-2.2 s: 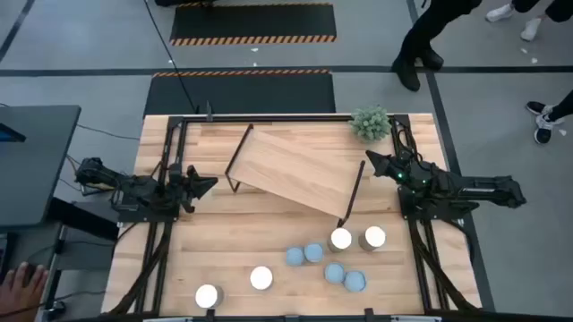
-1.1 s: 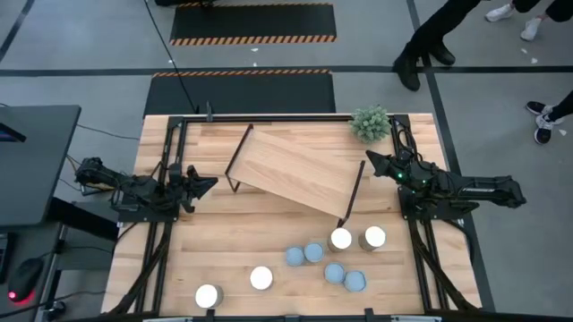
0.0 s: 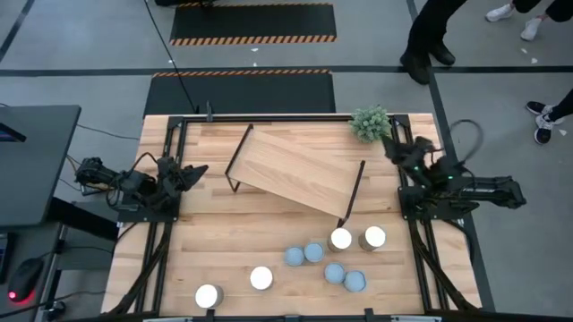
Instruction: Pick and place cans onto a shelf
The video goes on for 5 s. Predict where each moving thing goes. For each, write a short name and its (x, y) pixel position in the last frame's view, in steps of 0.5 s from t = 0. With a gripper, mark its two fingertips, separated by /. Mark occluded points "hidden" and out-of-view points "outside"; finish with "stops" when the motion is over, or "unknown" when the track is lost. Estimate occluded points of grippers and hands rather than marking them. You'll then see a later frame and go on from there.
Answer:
robot's left gripper: (208, 167)/(207, 167) (199, 155)/(199, 155) (197, 151)/(197, 153) (198, 149)/(198, 154) stops
robot's right gripper: (383, 133)/(382, 132) (377, 137)/(377, 136) (379, 185)/(380, 185) (373, 218)/(380, 207) (364, 235)/(379, 221) (365, 235)/(378, 220) (371, 241)/(382, 223) (372, 246)/(386, 227) (376, 252)/(390, 232) (374, 250)/(389, 232) (364, 244)/(380, 228)

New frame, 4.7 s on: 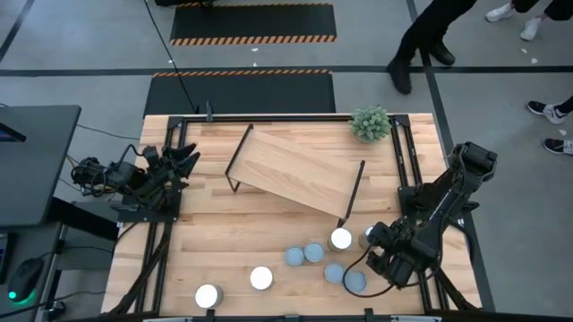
tall can with white lid: (372, 238) hidden hidden hidden hidden hidden (360, 160) (349, 161) (347, 165) stops
robot's right gripper: (369, 253)/(383, 234) (362, 243)/(377, 226) (362, 240)/(373, 226) (376, 229)/(383, 213) (375, 207)/(380, 189) (374, 180)/(377, 160) (360, 163)/(363, 143) (344, 167)/(340, 148) (344, 173)/(338, 155) (344, 175)/(338, 155) (343, 172)/(338, 150)

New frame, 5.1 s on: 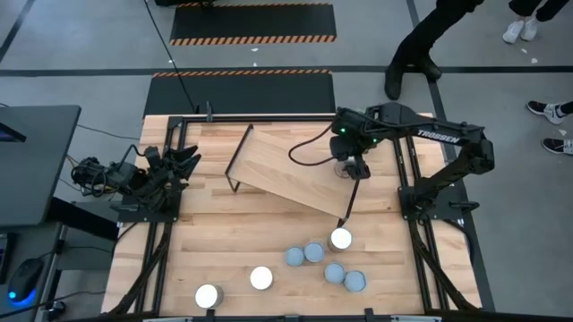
robot's left gripper: (198, 147)/(200, 155) (198, 147)/(201, 155) (198, 147)/(201, 155) (198, 147)/(201, 155) (198, 147)/(201, 156) (199, 149)/(202, 157) (222, 173)/(221, 185) (234, 182)/(234, 197) stops
robot's right gripper: (342, 171)/(337, 148) (336, 165)/(335, 142) (334, 161)/(336, 139) (338, 163)/(339, 141) (324, 187)/(320, 163) (338, 238)/(333, 214) (345, 262)/(340, 237) (351, 265)/(344, 240) (341, 254)/(327, 233) (348, 250)/(328, 233) (350, 251)/(329, 236)

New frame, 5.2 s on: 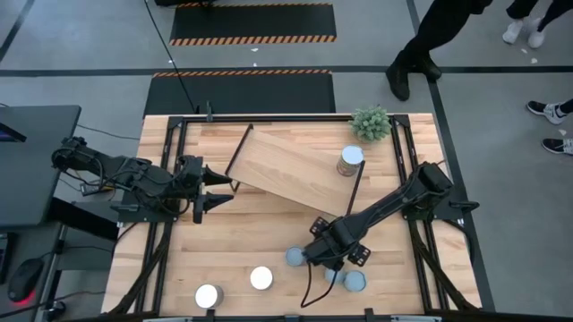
tall can with white lid: hidden hidden hidden hidden hidden (297, 167) (301, 163) (302, 178) (314, 183) (326, 188) (334, 190)
short blue can: (313, 252) (310, 255) (306, 258) stops
robot's left gripper: (233, 181)/(234, 196) (233, 181)/(234, 196) (233, 181)/(234, 196) (233, 180)/(234, 196) (232, 174)/(235, 189) (232, 166)/(236, 181) (231, 158)/(237, 173) stops
robot's right gripper: (349, 252)/(328, 237) (348, 246)/(331, 235) (335, 245)/(317, 235) (314, 236)/(298, 223) (305, 196)/(292, 178) (309, 171)/(299, 153) (310, 173)/(304, 154) (309, 189)/(305, 170) (335, 196)/(332, 177) (341, 201)/(337, 182) (341, 200)/(336, 178)

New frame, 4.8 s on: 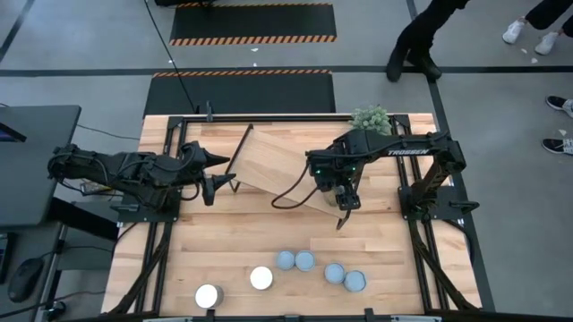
tall can with white lid: (333, 191) (335, 188) (334, 180) (329, 177) (327, 168) (325, 160) (324, 156) stops
robot's left gripper: (231, 159)/(237, 174) (231, 159)/(237, 174) (231, 159)/(237, 174) (231, 161)/(237, 175) (231, 161)/(237, 175) (231, 161)/(237, 175) (232, 161)/(237, 176) (233, 164)/(237, 179) (242, 192)/(241, 209) (238, 241)/(234, 259) (211, 273)/(210, 293)
robot's right gripper: (341, 201)/(337, 180) (341, 195)/(335, 173) (339, 185)/(330, 163) (334, 185)/(324, 161) (332, 173)/(322, 150) (330, 165)/(321, 141) (331, 162)/(322, 139) (324, 158)/(318, 132) (322, 176)/(319, 148) (309, 197)/(308, 169) (307, 198)/(308, 170)

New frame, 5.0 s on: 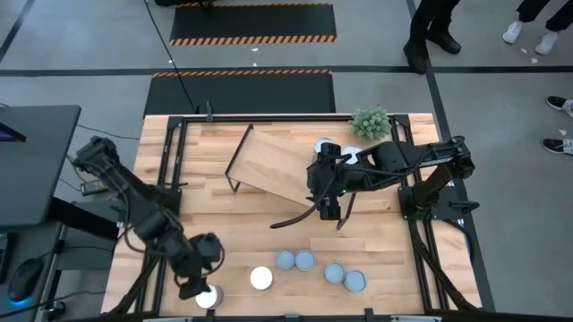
tall can with white lid: (209, 296) (209, 296) (209, 296) (211, 294) (218, 284) (223, 275) (224, 272) (228, 268) (232, 265) (235, 260) (250, 222)
robot's left gripper: (211, 273)/(210, 293) (187, 288)/(187, 310) (194, 294)/(196, 315) (201, 292)/(205, 312) (209, 276)/(215, 295) (219, 267)/(224, 286) (221, 266)/(227, 286) (227, 260)/(234, 282) (230, 256)/(237, 278) (234, 252)/(237, 272) (251, 212)/(249, 233)
robot's right gripper: (307, 198)/(308, 170) (307, 198)/(307, 171) (307, 198)/(306, 171) (306, 196)/(306, 169) (306, 197)/(305, 169) (306, 208)/(304, 182) (304, 235)/(305, 210) (317, 228)/(318, 204) (317, 229)/(317, 205) (321, 230)/(321, 206) (331, 223)/(332, 199)

